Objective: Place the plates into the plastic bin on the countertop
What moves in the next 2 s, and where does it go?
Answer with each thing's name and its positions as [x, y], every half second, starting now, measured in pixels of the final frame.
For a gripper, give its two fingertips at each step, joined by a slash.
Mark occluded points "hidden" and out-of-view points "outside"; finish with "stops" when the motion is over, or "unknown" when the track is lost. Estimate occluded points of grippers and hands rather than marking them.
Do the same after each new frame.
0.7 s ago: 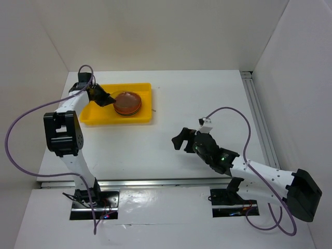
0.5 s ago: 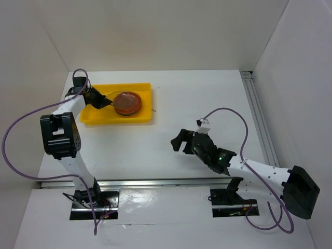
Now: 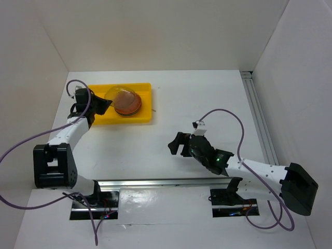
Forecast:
clear plastic plate: [120, 97] [121, 97] [126, 101] stops
robot's left gripper: [110, 102]/[110, 102] [112, 101]/[112, 101] [113, 101]/[117, 91] [111, 105]/[116, 91] [112, 116]/[124, 107]
robot's right gripper: [169, 144]/[184, 145] [170, 143]/[185, 144] [171, 144]/[186, 145] [171, 144]/[186, 145] [174, 133]/[192, 133]

